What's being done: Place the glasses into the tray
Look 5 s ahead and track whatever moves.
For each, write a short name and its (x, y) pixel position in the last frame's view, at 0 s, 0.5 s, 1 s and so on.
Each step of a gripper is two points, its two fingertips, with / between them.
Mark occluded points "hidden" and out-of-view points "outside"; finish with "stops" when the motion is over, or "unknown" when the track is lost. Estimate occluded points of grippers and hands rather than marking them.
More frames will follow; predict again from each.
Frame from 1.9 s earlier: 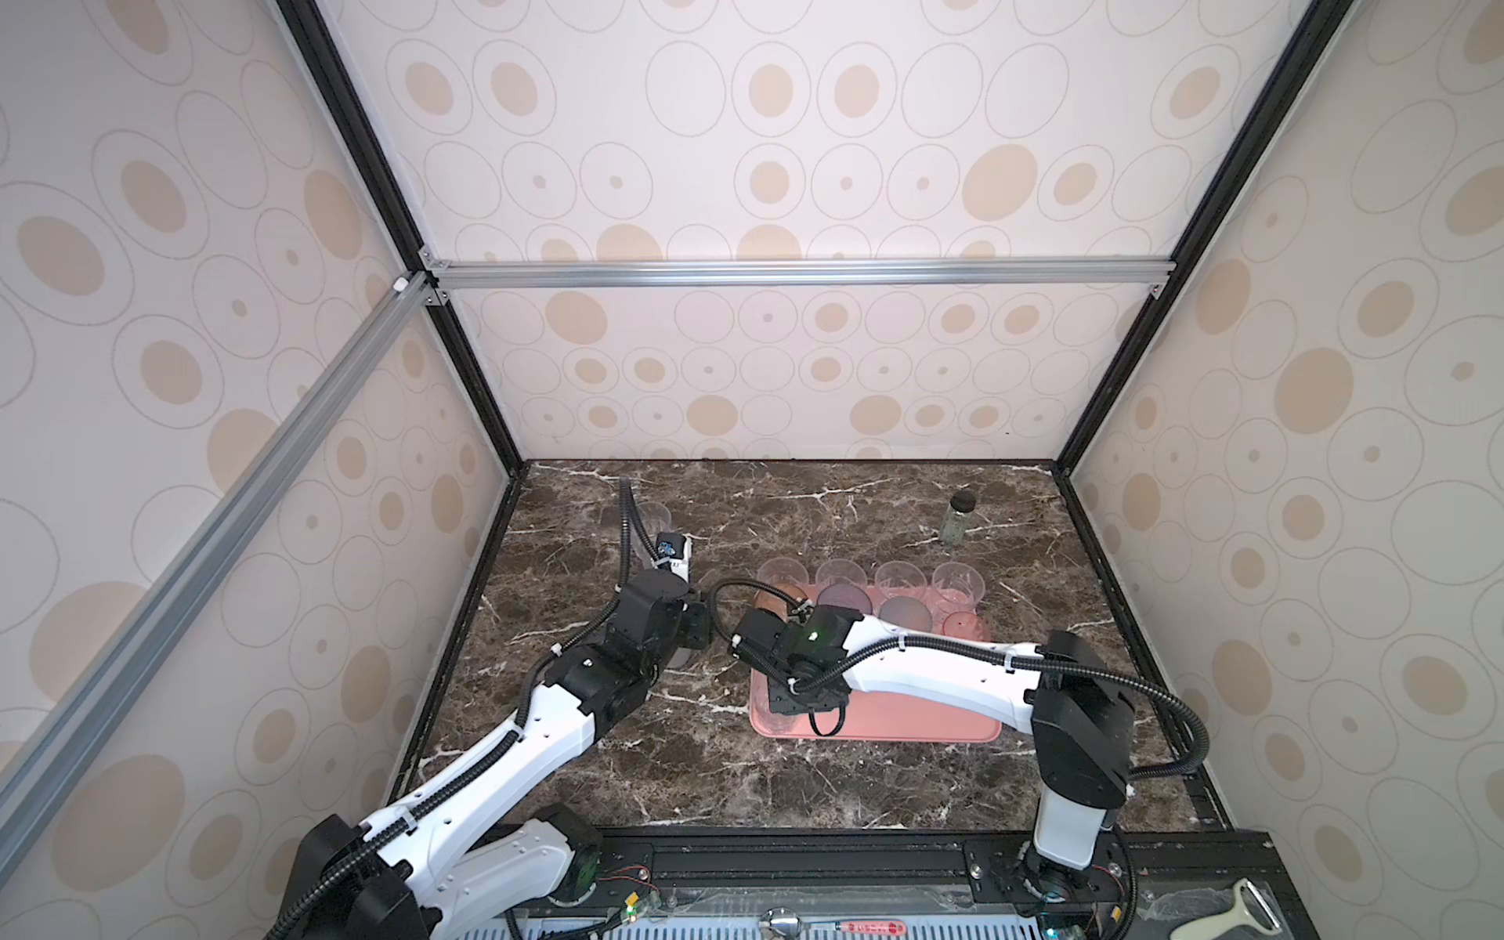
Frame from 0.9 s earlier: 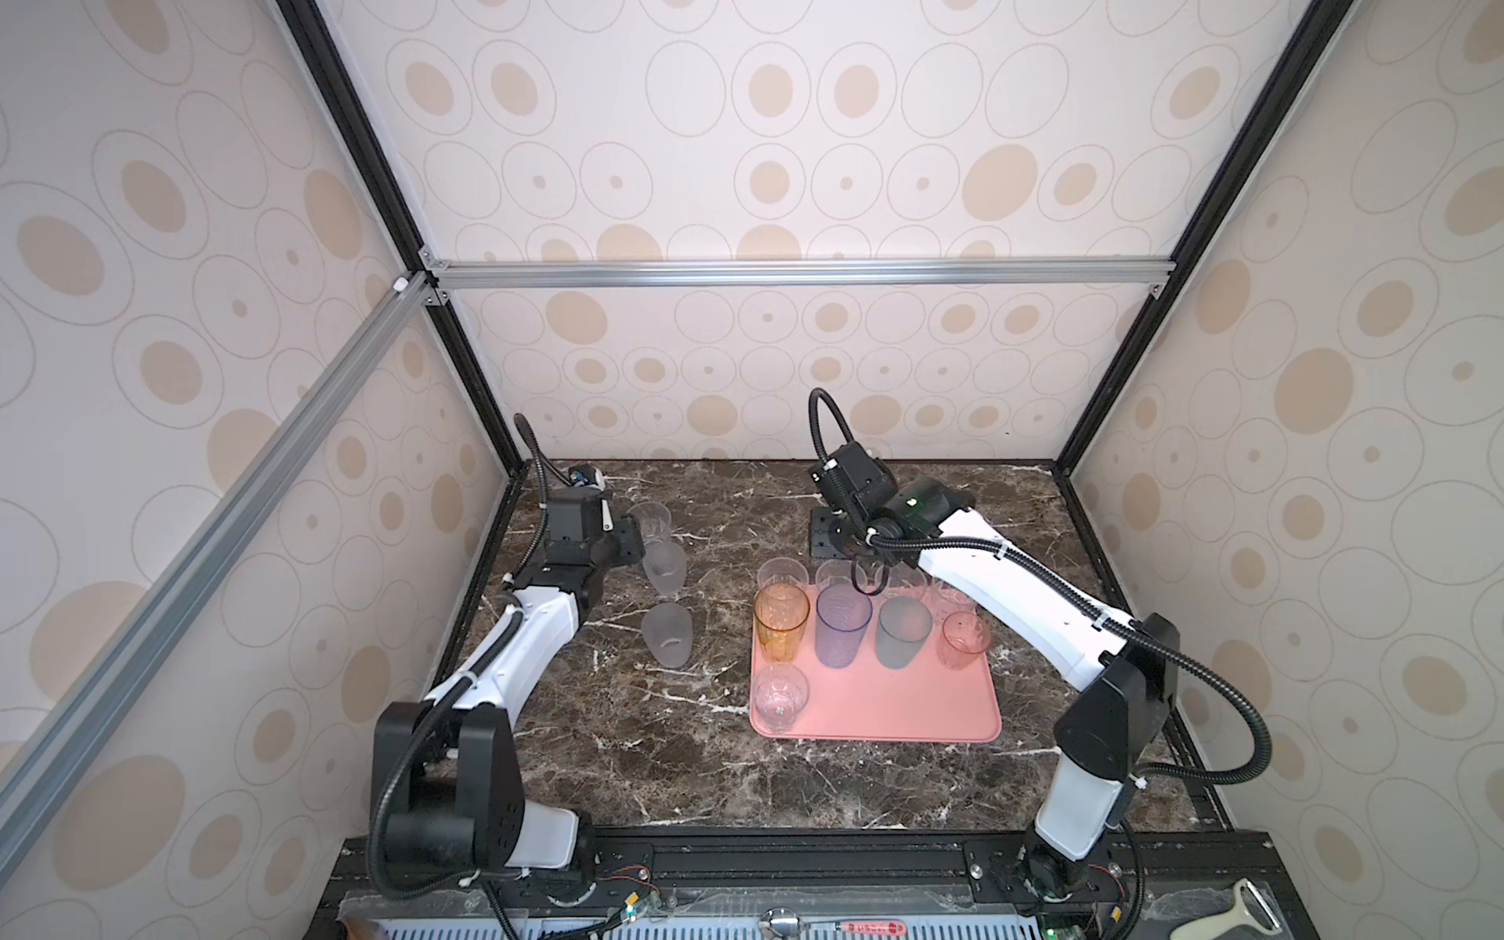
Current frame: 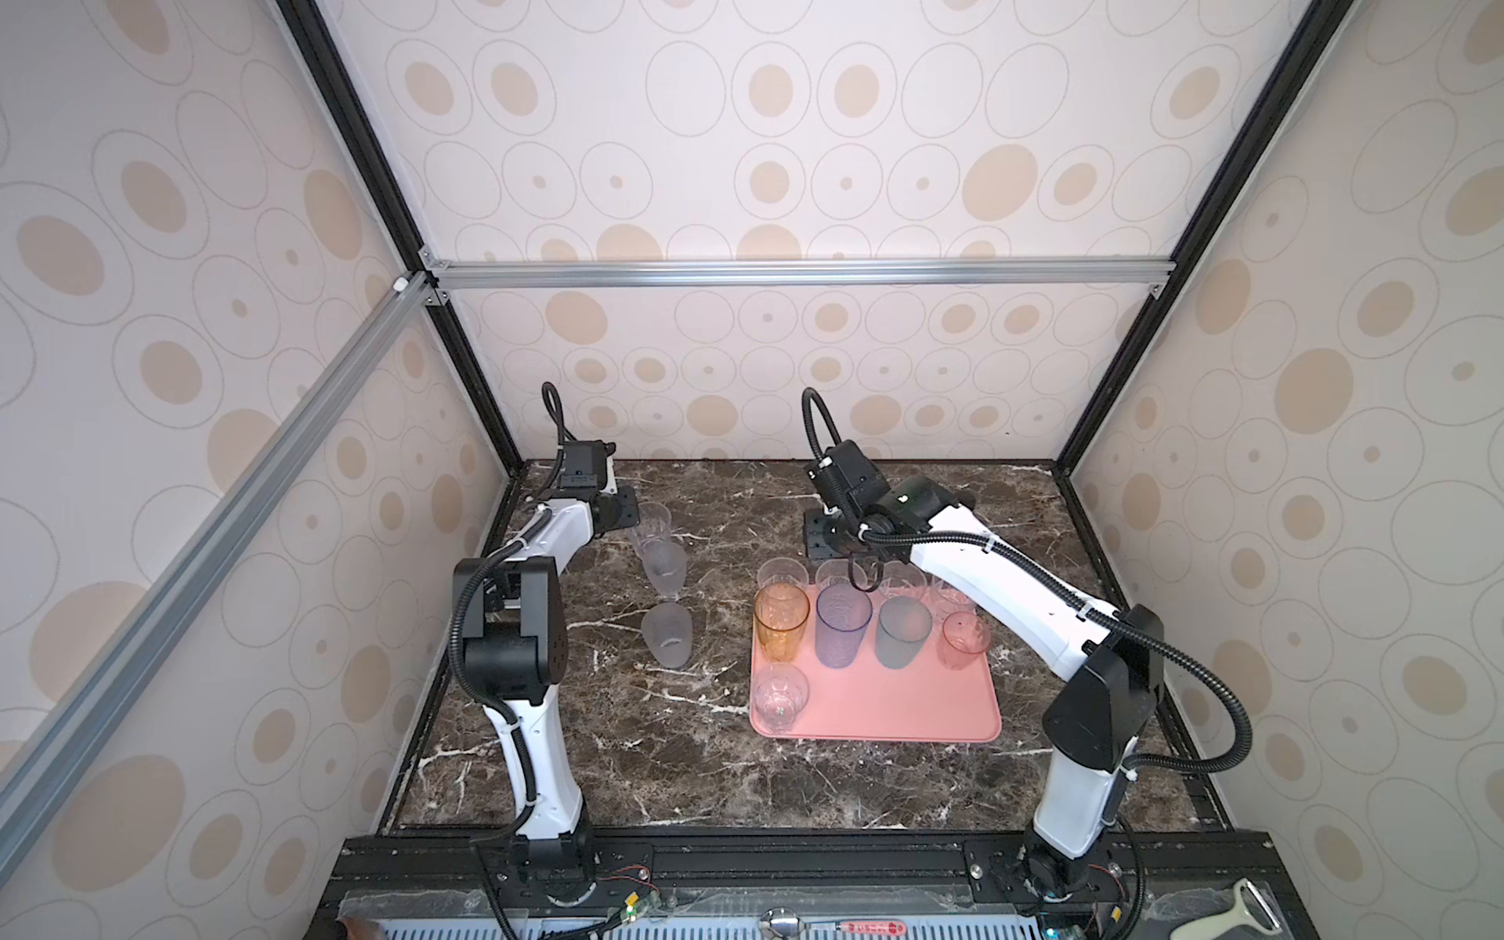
clear faceted glass: (649, 524) (651, 522) (651, 518) (649, 505) (726, 483) (762, 489) (776, 495) (780, 501) (787, 508) (806, 519) (871, 538)
left gripper: (642, 505)/(635, 522) (646, 507)/(643, 522) (646, 510)/(646, 520) (644, 496)/(644, 505) (715, 483)/(715, 493) (752, 493)/(752, 502) (765, 500)/(765, 509) (768, 501)/(768, 515) (768, 496)/(768, 522) (761, 496)/(761, 522) (736, 530)/(734, 558)
right gripper: (806, 524)/(806, 550) (804, 524)/(804, 550) (804, 524)/(804, 550) (804, 524)/(804, 550) (794, 504)/(794, 530) (786, 481)/(787, 507) (777, 481)/(782, 506) (778, 496)/(783, 510) (785, 503)/(787, 512) (801, 512)/(804, 522) (871, 531)/(874, 540)

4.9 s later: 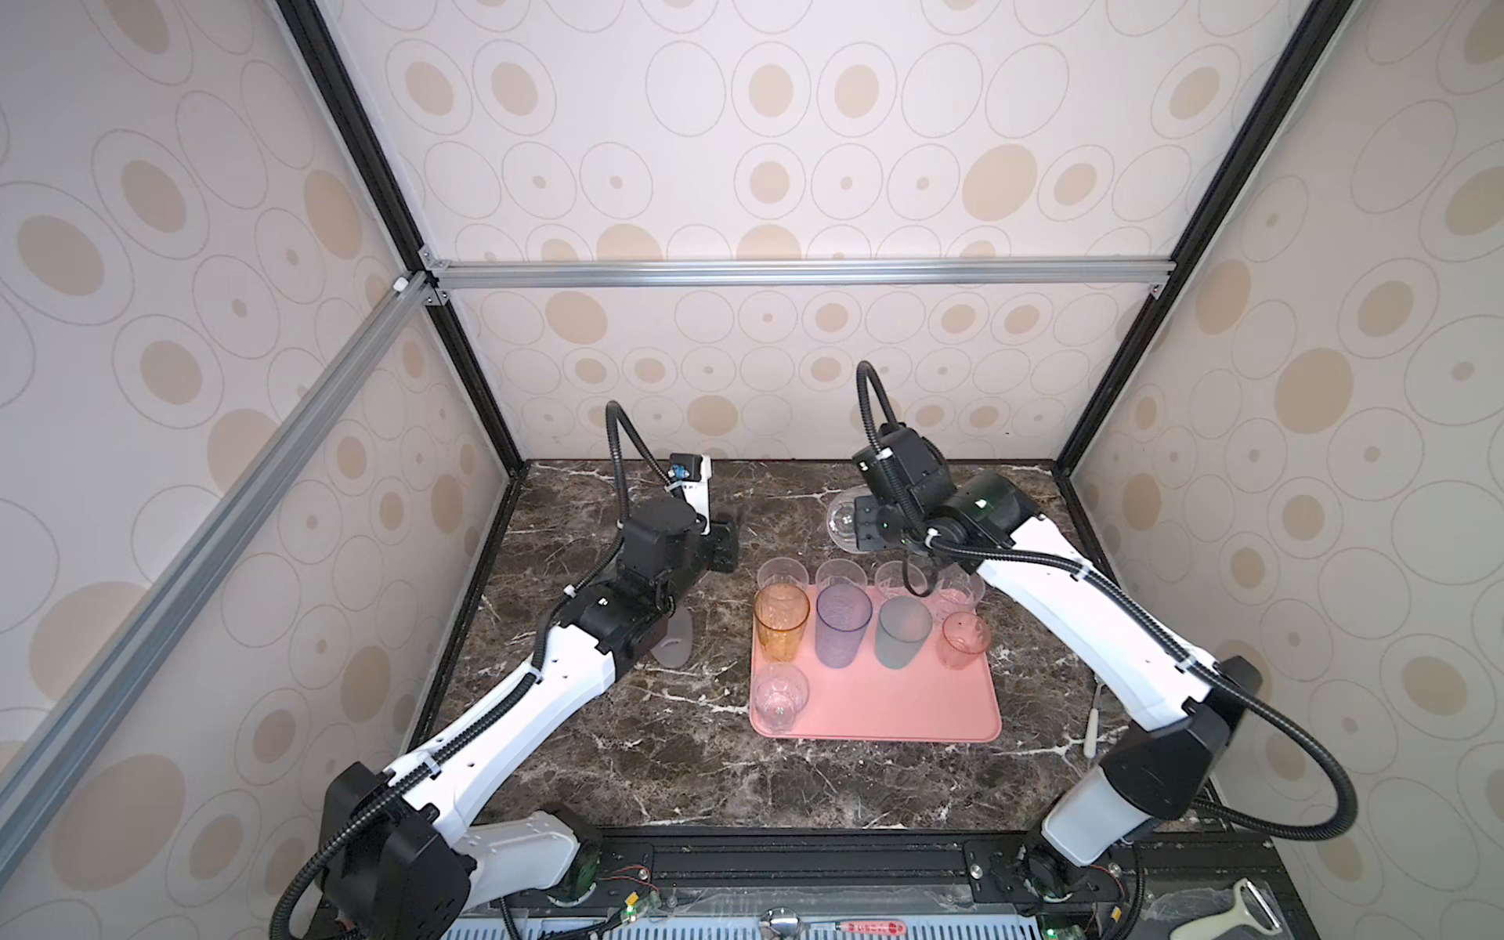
clear faceted glass: (855, 522) (935, 602) (912, 644) (883, 675) (857, 690) stops
left gripper: (738, 524)/(736, 552) (731, 552)/(729, 580) (741, 559)/(739, 585) (746, 566)/(744, 591) (747, 570)/(745, 596) (745, 573)/(743, 599) (741, 571)/(738, 596) (719, 558)/(717, 584) (669, 539)/(668, 565) (661, 576)/(658, 601) (665, 611)/(656, 633)
right gripper: (855, 515)/(858, 524) (935, 595)/(938, 604) (912, 633)/(914, 644) (883, 662)/(885, 674) (859, 676)/(861, 687) (849, 675)/(854, 695) (850, 645)/(853, 669) (861, 605)/(863, 631) (867, 559)/(867, 585) (836, 554)/(836, 579) (816, 559)/(818, 584)

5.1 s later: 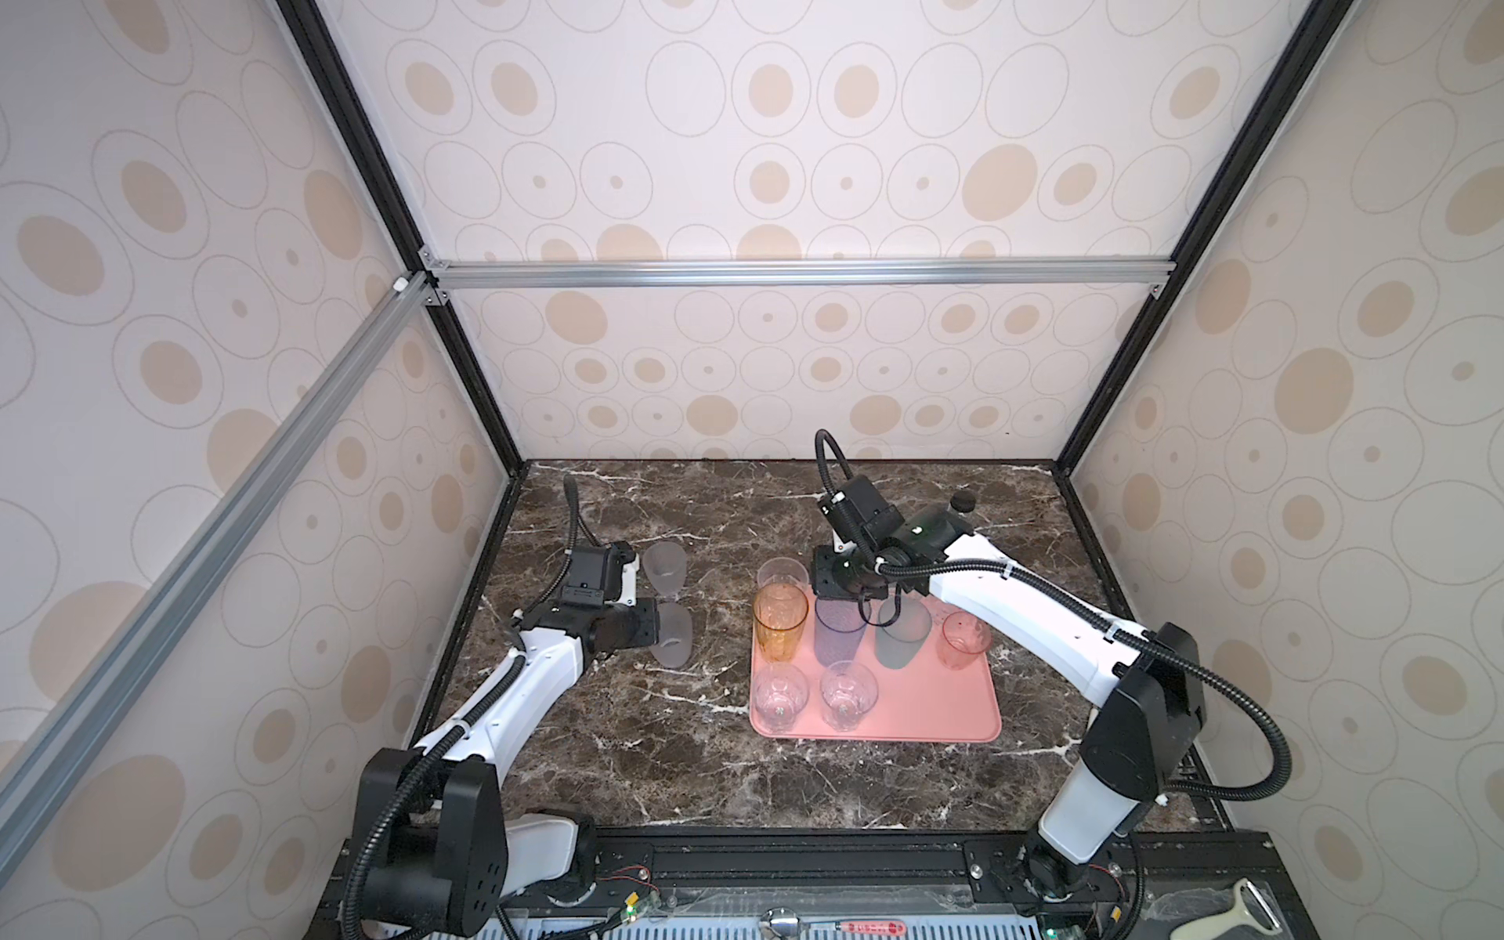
frosted glass: (667, 634) (672, 632) (672, 620) (686, 592) (698, 573) (706, 570) (769, 549) (887, 580) (937, 656) (922, 685) (913, 697)
left gripper: (665, 616)/(656, 637) (663, 620)/(660, 632) (660, 611)/(658, 623) (673, 587)/(672, 597) (684, 571)/(684, 583) (690, 550)/(689, 576) (677, 535)/(674, 564) (701, 548)/(698, 577) (738, 568)/(734, 596) stops
right gripper: (813, 559)/(815, 585) (799, 552)/(801, 578) (778, 550)/(780, 576) (723, 551)/(727, 577) (696, 552)/(703, 576) (706, 560)/(709, 569) (780, 539)/(782, 548) (907, 569)/(908, 579) (949, 641)/(952, 650) (926, 669)/(928, 678) (916, 680)/(918, 689)

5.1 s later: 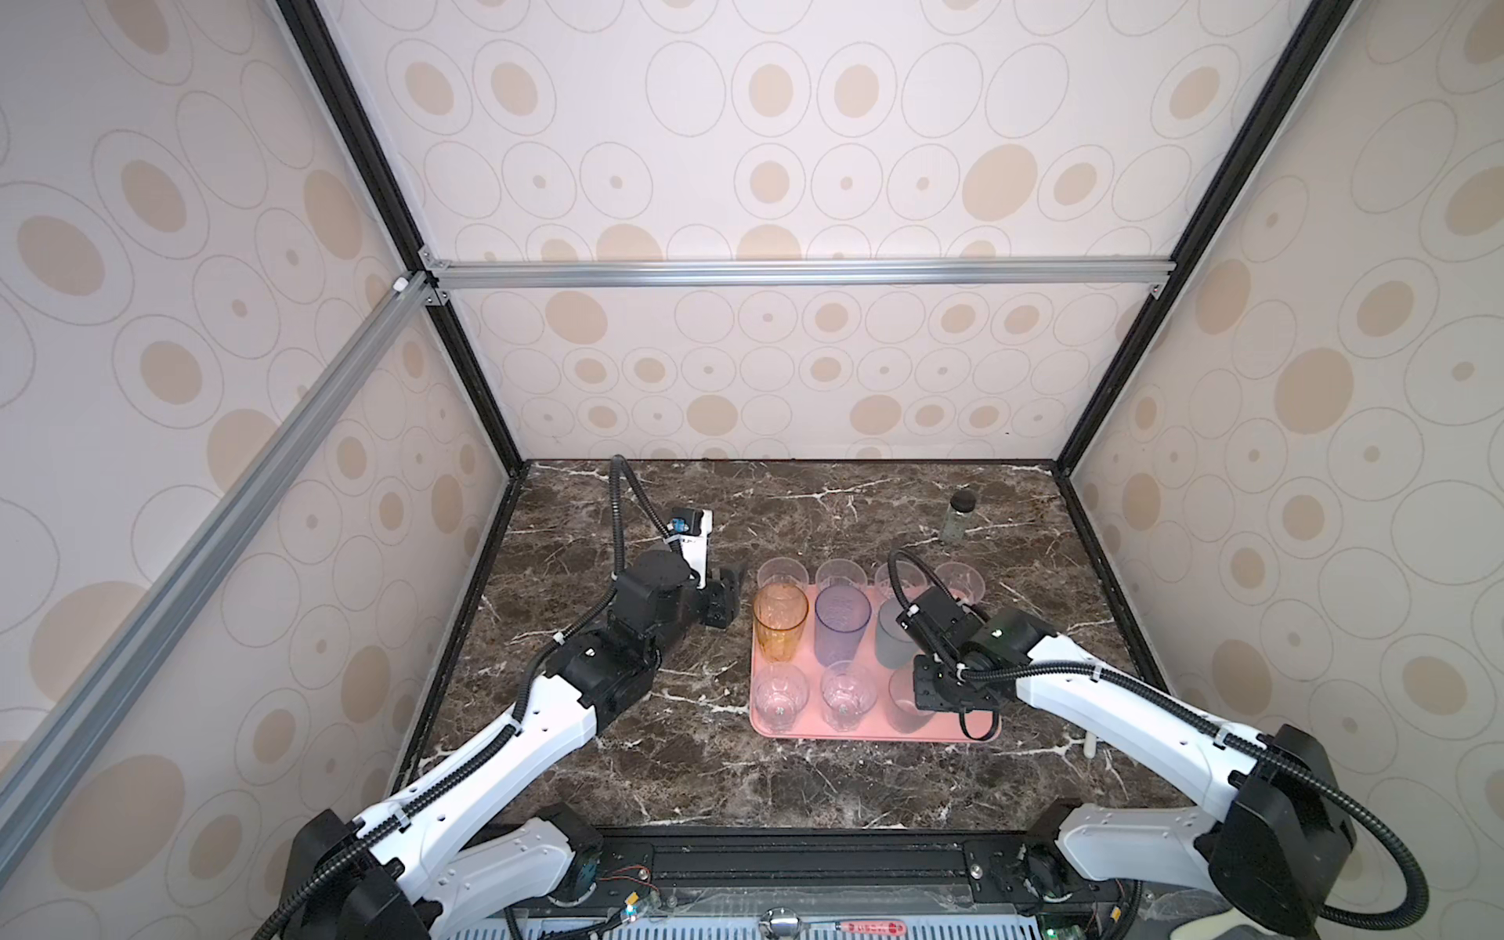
frosted glass: hidden hidden (665, 566) (665, 566) (665, 566) (666, 564) (674, 548) (696, 515) (752, 529) (762, 528) (775, 525)
left gripper: (740, 578)/(736, 606) (740, 578)/(736, 606) (685, 560)/(683, 586) (669, 548)/(668, 573) (660, 540)/(658, 562) (666, 547)/(660, 563) (674, 541)/(672, 552) (693, 512)/(691, 522) (747, 529)/(745, 539) (754, 525)/(752, 540) (752, 512)/(749, 540)
right gripper: (914, 681)/(917, 691) (914, 672)/(919, 698) (921, 608)/(921, 634) (883, 576)/(883, 602) (850, 552)/(851, 578) (848, 552)/(851, 578) (838, 547)/(840, 573) (806, 531)/(808, 557) (771, 520)/(775, 545) (756, 522)/(762, 543) (769, 523)/(772, 533)

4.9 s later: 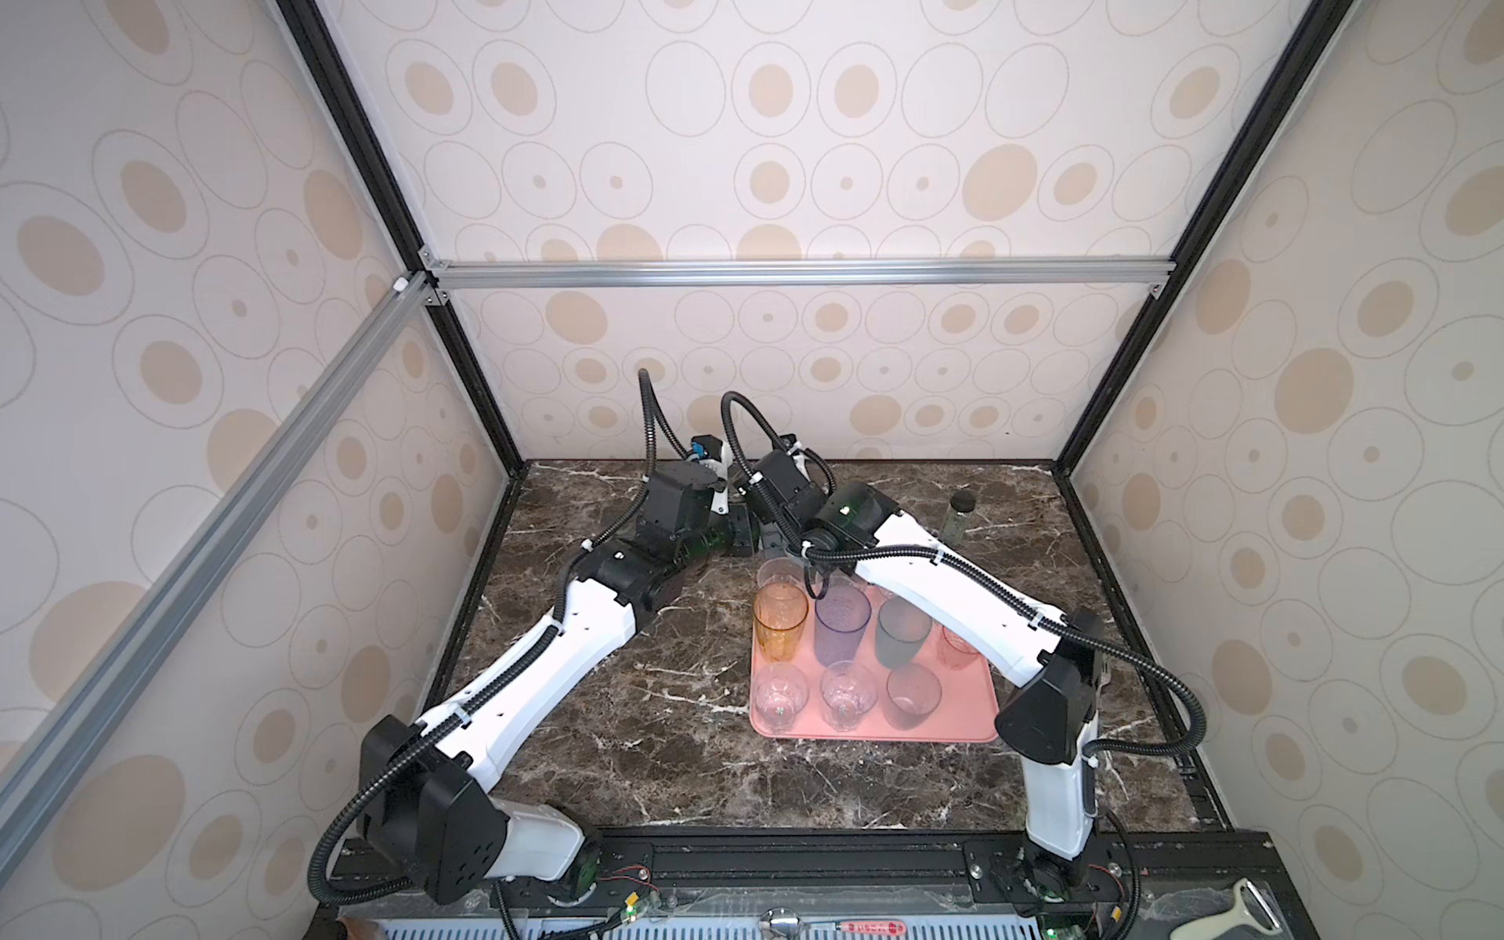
frosted glass: (766, 526) (808, 522) (973, 557) (1013, 677) (986, 697) (980, 705) stops
left gripper: (754, 512)/(752, 540) (743, 512)/(738, 540) (712, 552)/(710, 580) (700, 580)/(698, 606) (700, 587)/(698, 613) (700, 587)/(698, 613) (695, 588)/(693, 613) (667, 590)/(670, 613) (611, 559)/(632, 583) (602, 595)/(630, 609) (602, 598)/(630, 609)
right gripper: (761, 524)/(764, 533) (801, 519)/(804, 529) (978, 548)/(978, 557) (1011, 665)/(1011, 674) (986, 683)/(986, 692) (978, 691)/(978, 700) (983, 665)/(981, 689) (1020, 585)/(1011, 611) (1018, 573)/(1008, 592) (999, 580)/(985, 602) (994, 582)/(981, 603)

